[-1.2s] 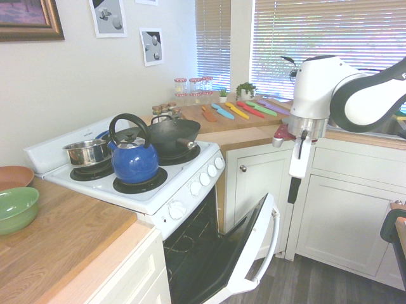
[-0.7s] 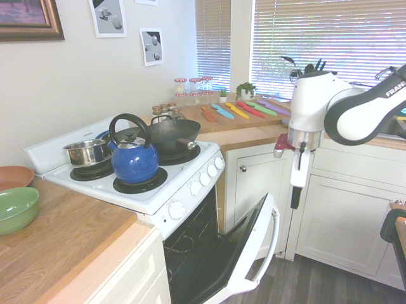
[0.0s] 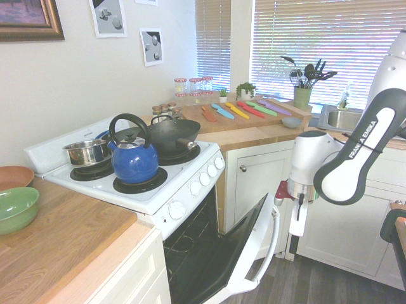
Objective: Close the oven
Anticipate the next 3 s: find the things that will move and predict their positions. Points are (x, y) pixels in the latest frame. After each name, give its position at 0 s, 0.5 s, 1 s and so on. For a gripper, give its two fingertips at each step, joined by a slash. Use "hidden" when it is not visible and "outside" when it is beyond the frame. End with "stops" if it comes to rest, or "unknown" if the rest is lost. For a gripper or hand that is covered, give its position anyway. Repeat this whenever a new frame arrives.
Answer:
white oven door: (232, 256) (232, 256) (232, 256) (232, 256) (232, 256) (231, 256) (215, 262)
robot gripper: (292, 253)/(294, 251) (268, 252)/(270, 249) (262, 249)/(264, 246) (270, 254)/(272, 252) (269, 259)/(271, 256) (260, 258)/(262, 255) (232, 255)/(234, 252)

